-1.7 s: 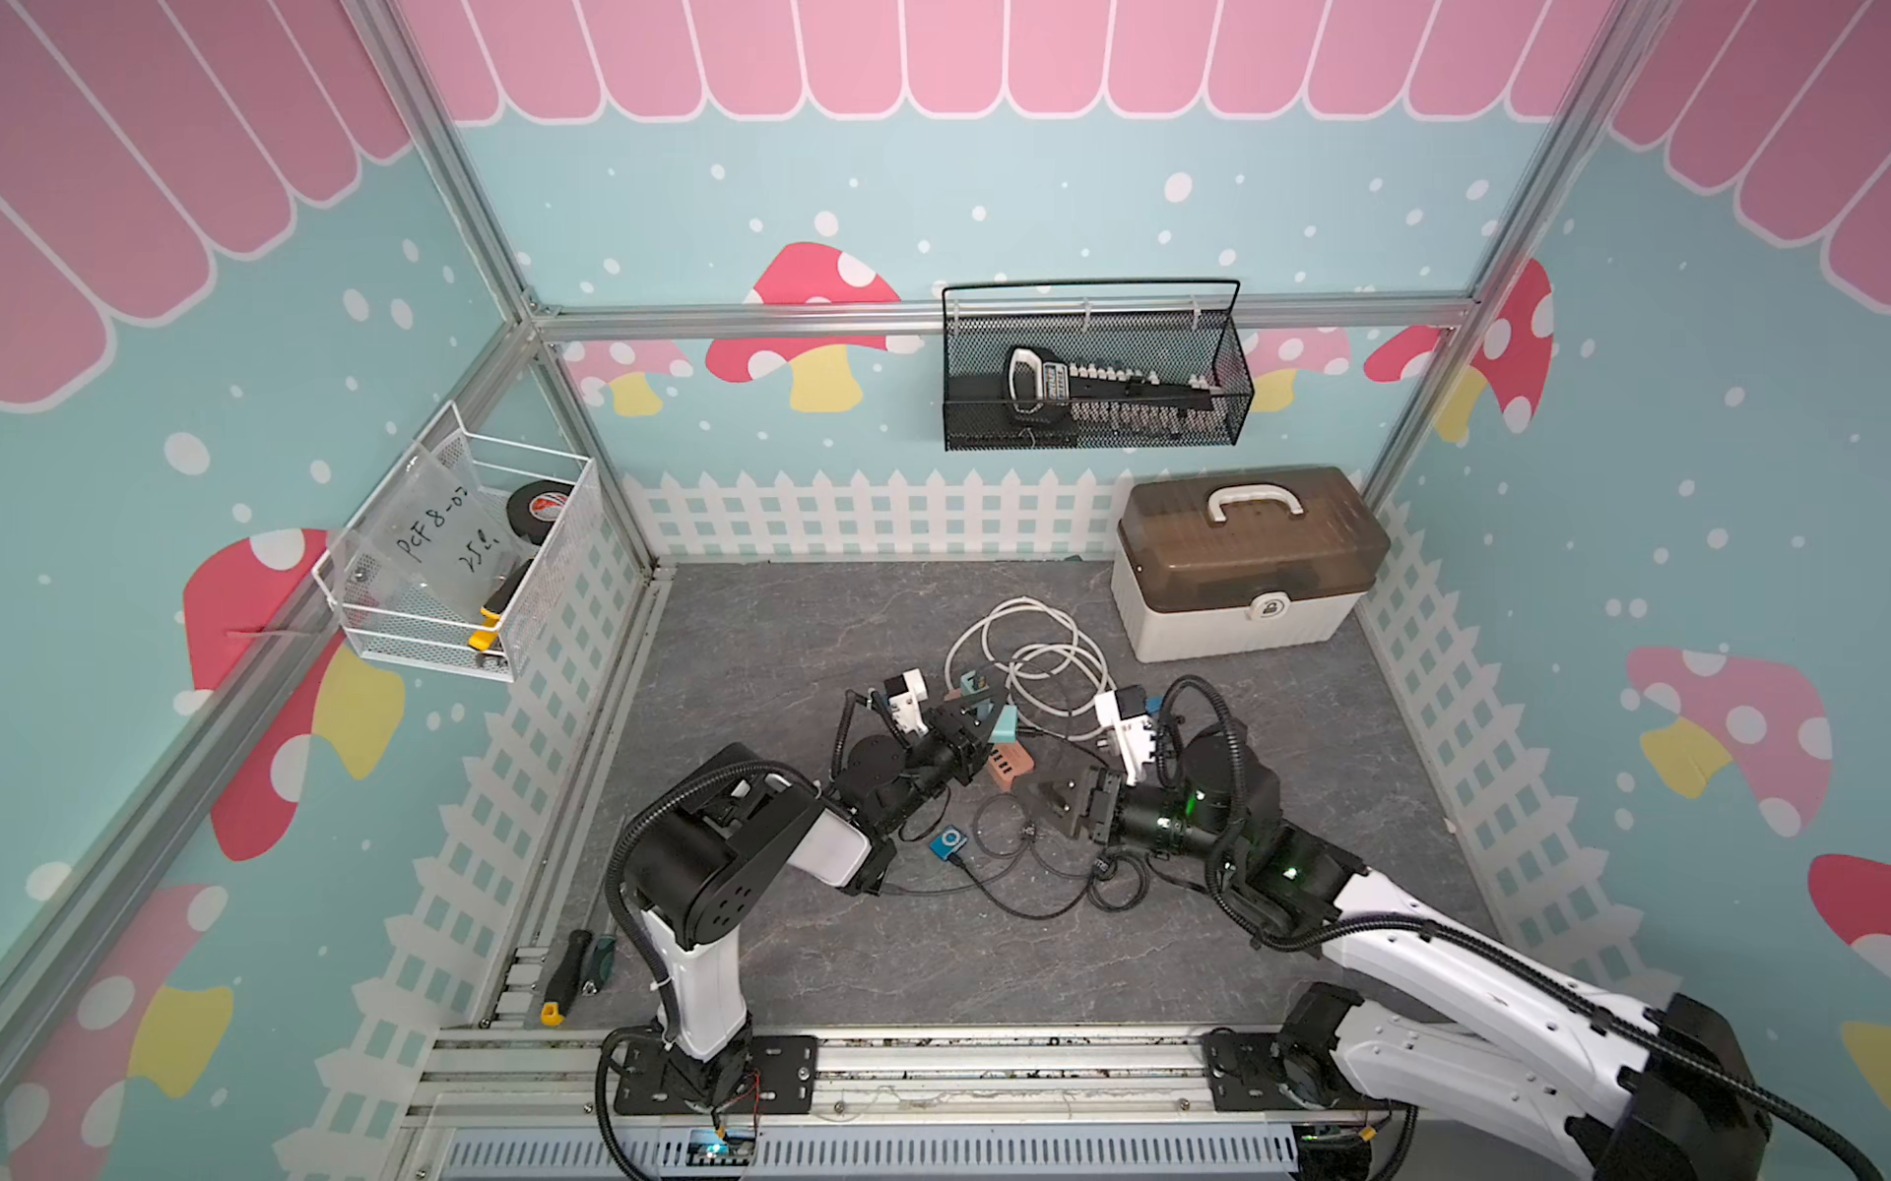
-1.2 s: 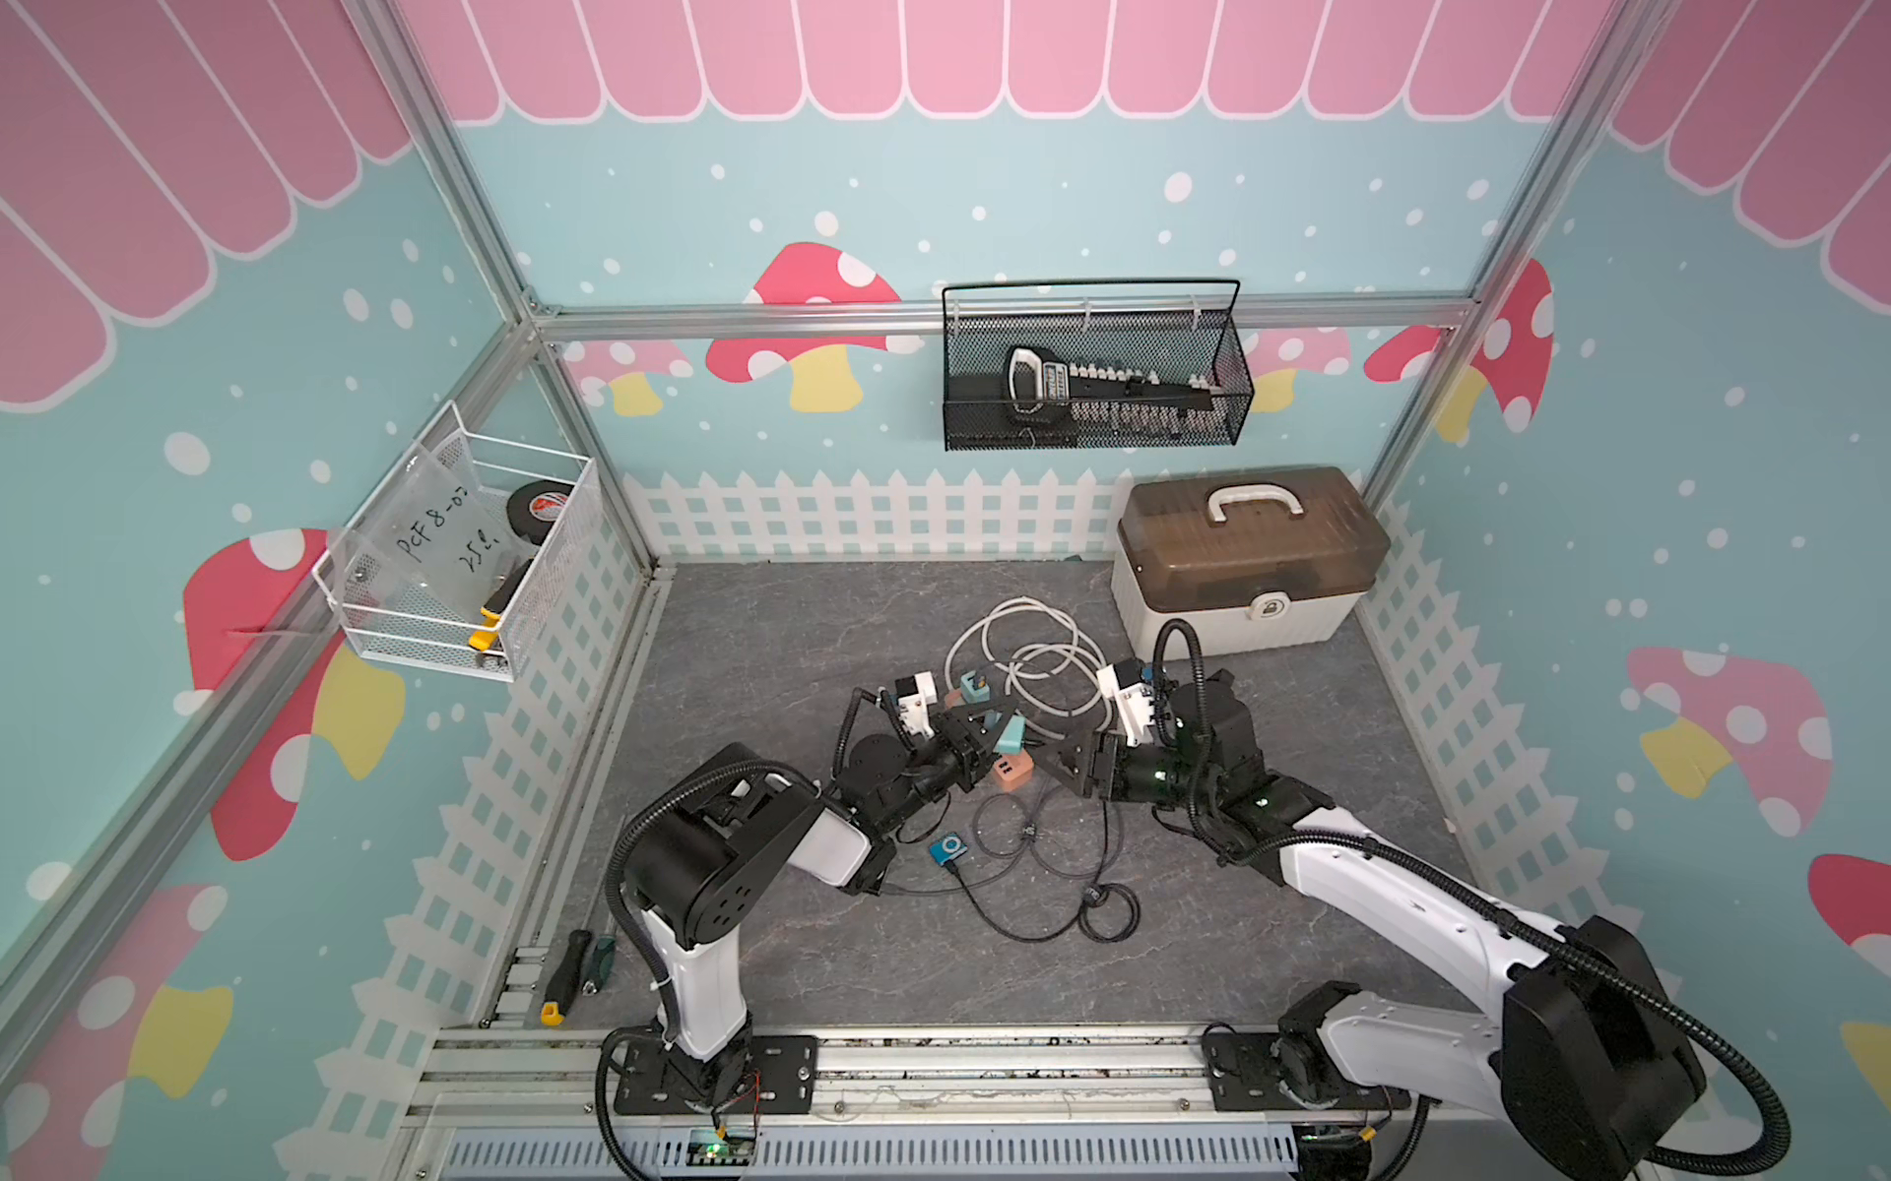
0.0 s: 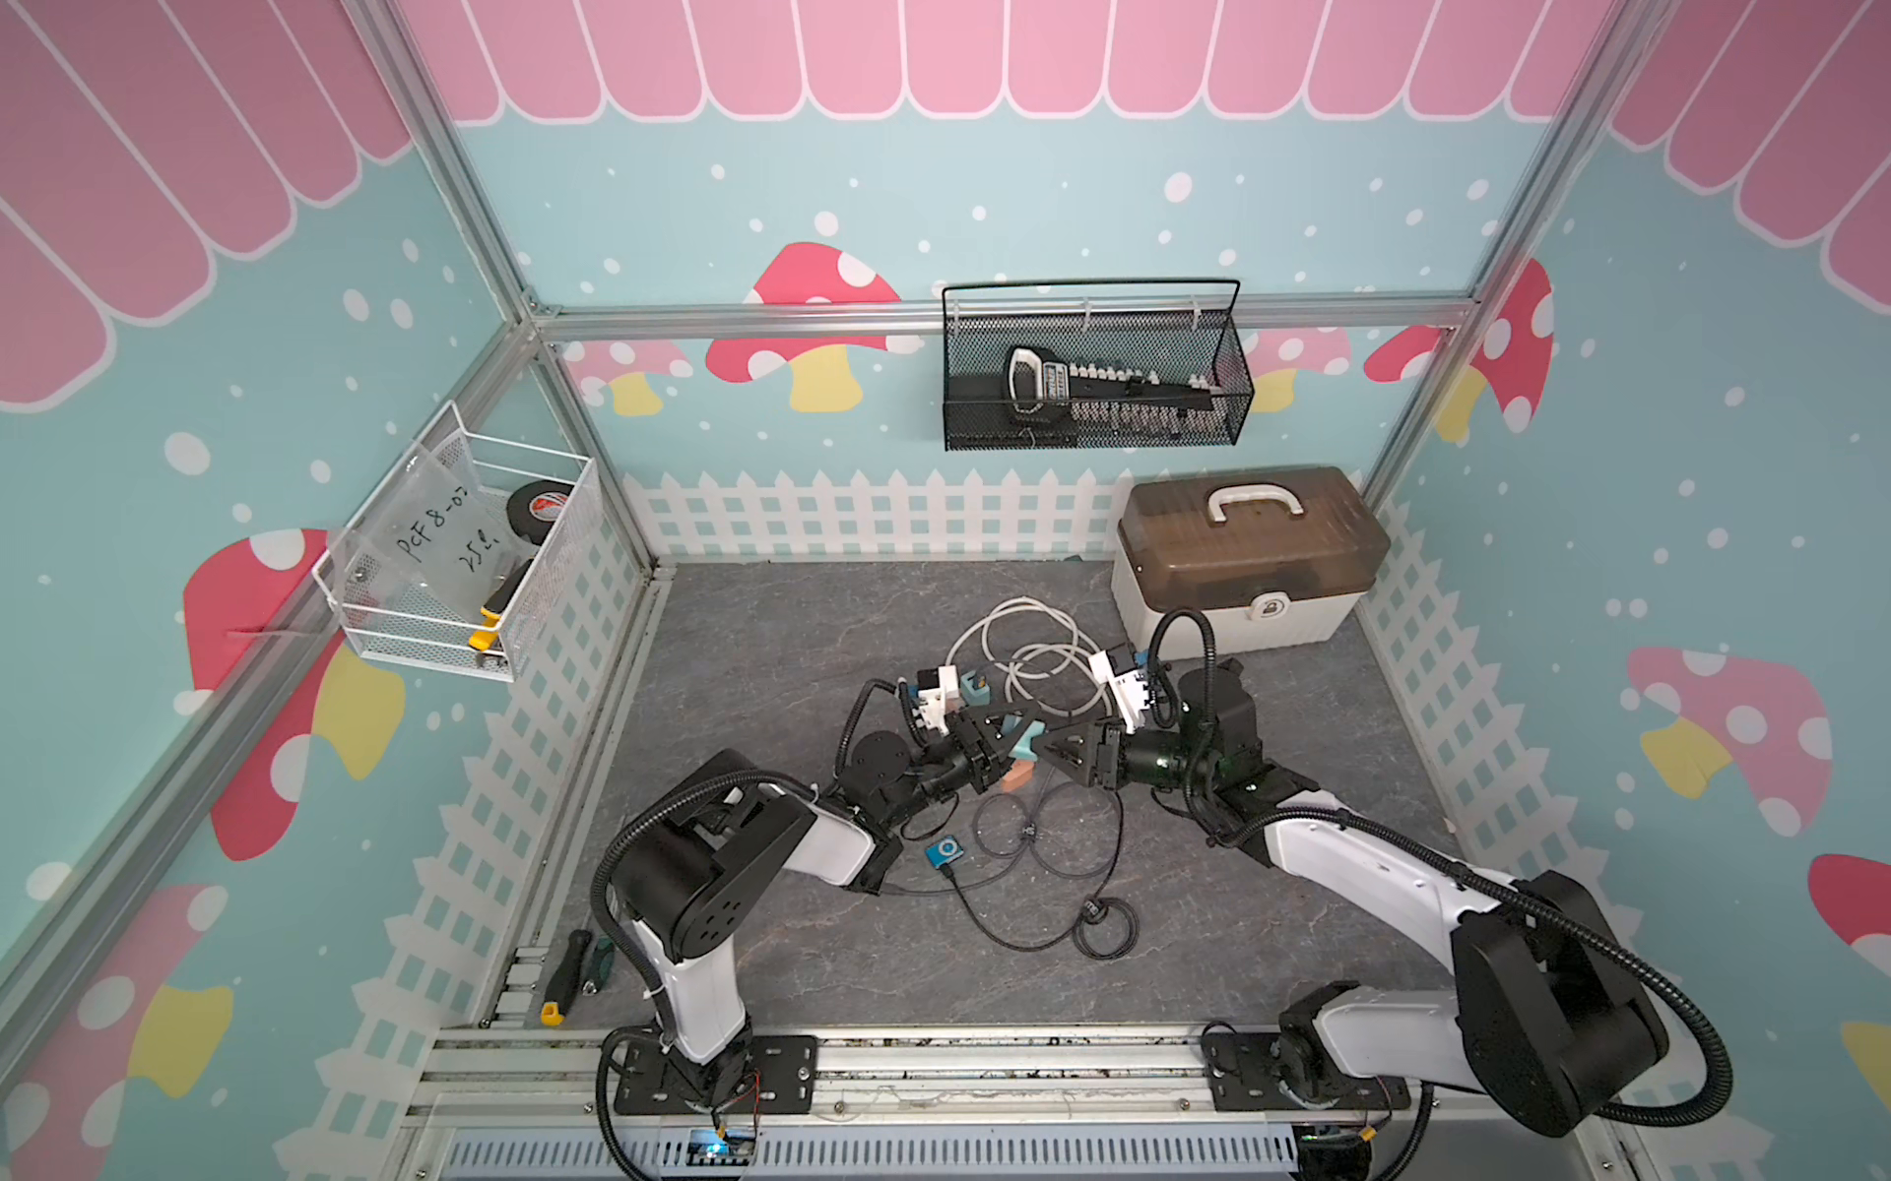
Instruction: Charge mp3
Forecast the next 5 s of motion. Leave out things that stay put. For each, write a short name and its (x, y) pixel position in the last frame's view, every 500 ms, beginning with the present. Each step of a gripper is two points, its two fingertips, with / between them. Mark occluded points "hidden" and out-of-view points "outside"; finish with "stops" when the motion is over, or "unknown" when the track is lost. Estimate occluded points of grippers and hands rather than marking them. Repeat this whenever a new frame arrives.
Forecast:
teal USB charger: (1025, 741) (1025, 742) (1025, 744) (1024, 732) (1024, 720) (1022, 714) (1029, 709) (1038, 706) (1027, 710) (1000, 716) (991, 705)
black USB cable: (1073, 883) (1073, 883) (1073, 883) (1071, 880) (1049, 886) (1028, 892) (1032, 888) (1038, 882) (1043, 878) (1043, 867) (1043, 859)
blue mp3 player: (942, 853) (942, 853) (942, 853) (942, 853) (925, 858) (907, 862) stops
robot's left gripper: (1040, 719)/(1040, 710) (1042, 719)/(1042, 711) (1040, 715)/(1040, 707) (1037, 708)/(1038, 701) (1034, 700)/(1035, 693) (1035, 697)/(1036, 690) (1040, 701)/(1040, 689) (1020, 713)/(1018, 682) (967, 723)/(987, 688) (876, 756)/(928, 721) (849, 775)/(906, 741)

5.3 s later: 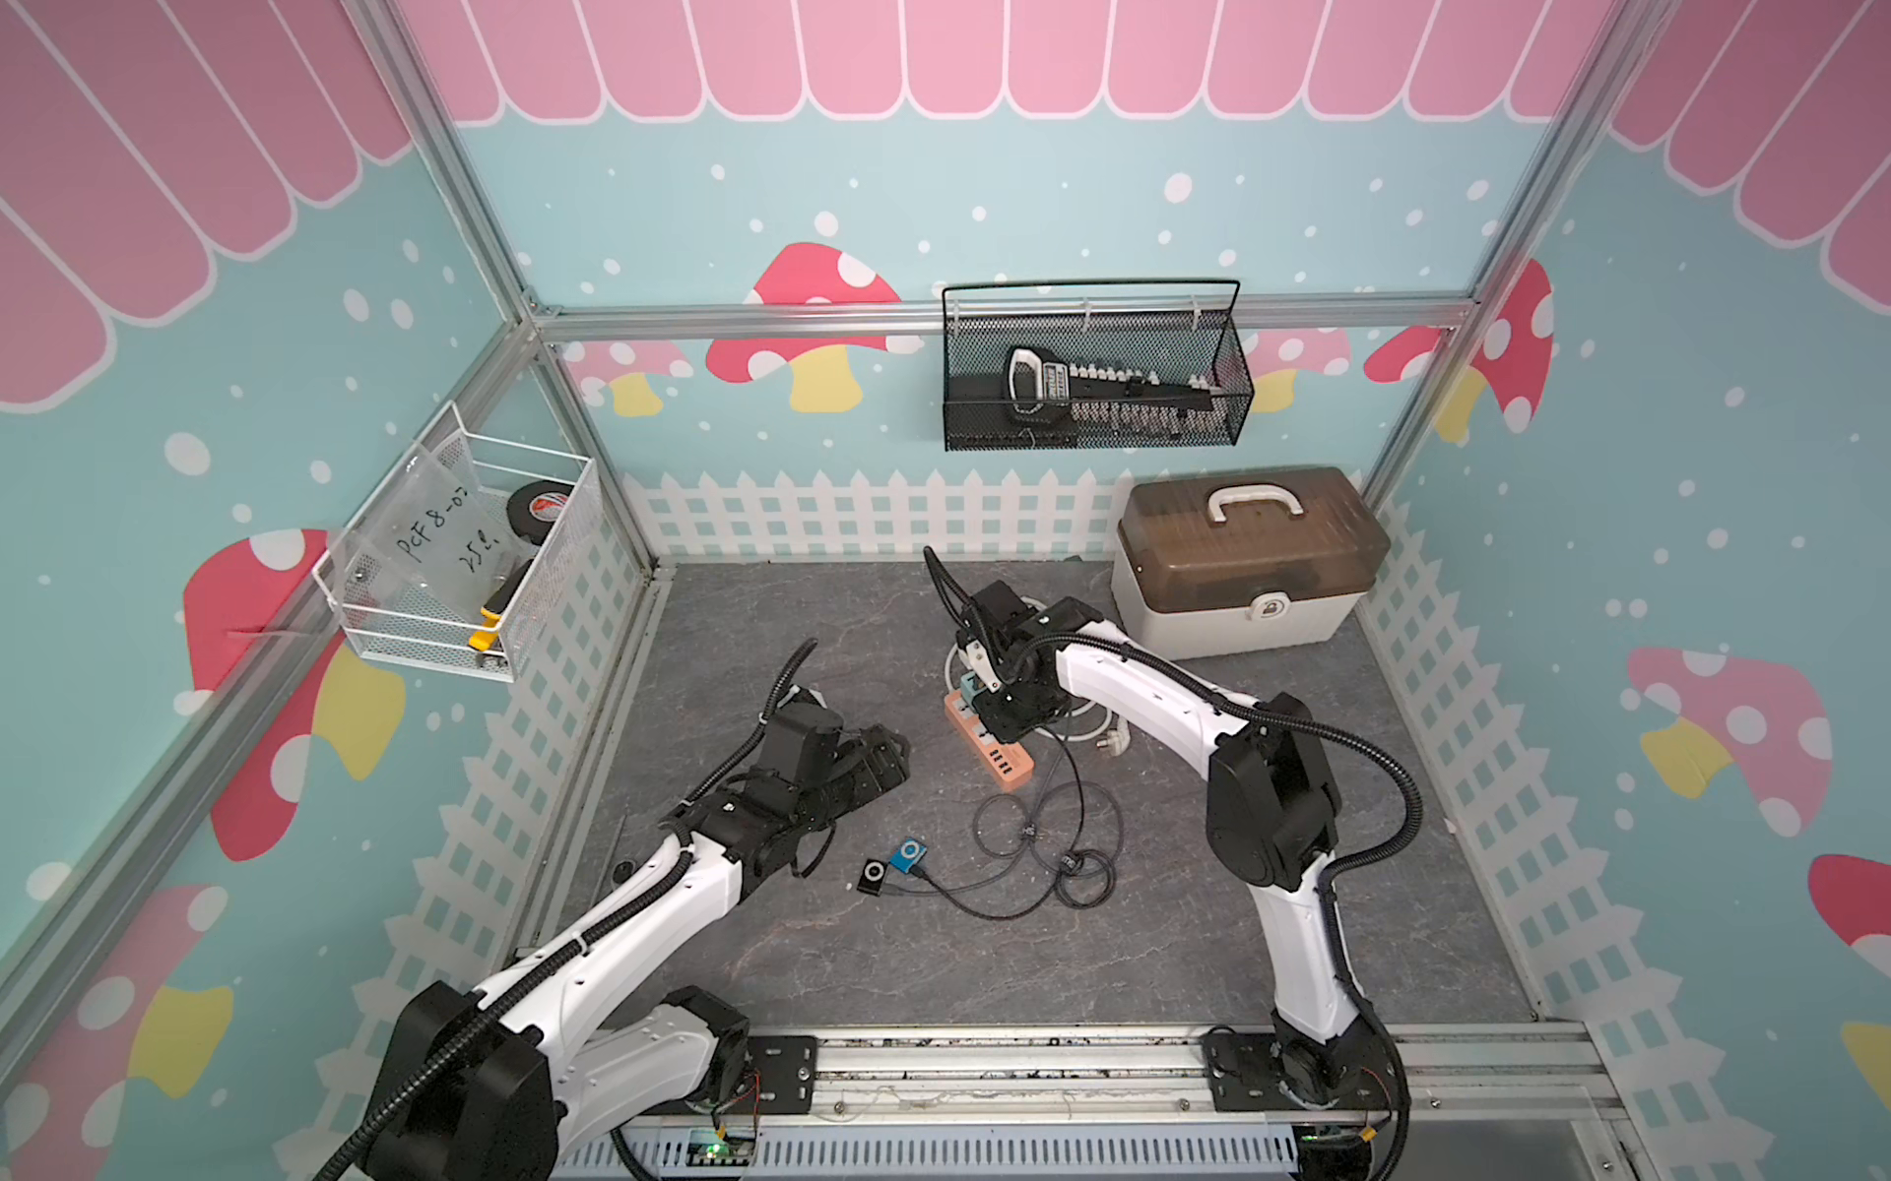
robot's left gripper: (846, 779)/(904, 746) (844, 781)/(902, 748) (843, 786)/(902, 753) (841, 788)/(900, 756) (841, 791)/(901, 759) (841, 792)/(900, 761) (840, 793)/(900, 762) (840, 793)/(900, 763) (839, 794)/(899, 764) (831, 795)/(892, 765) (785, 763)/(852, 728)
robot's right gripper: (1001, 731)/(1013, 723) (999, 728)/(1011, 720) (999, 729)/(1010, 720) (998, 730)/(1010, 721) (998, 730)/(1009, 722) (994, 728)/(1006, 721) (990, 731)/(1003, 724) (984, 734)/(1004, 722) (958, 730)/(1005, 704) (970, 685)/(1033, 643) (1199, 712)/(1281, 699)

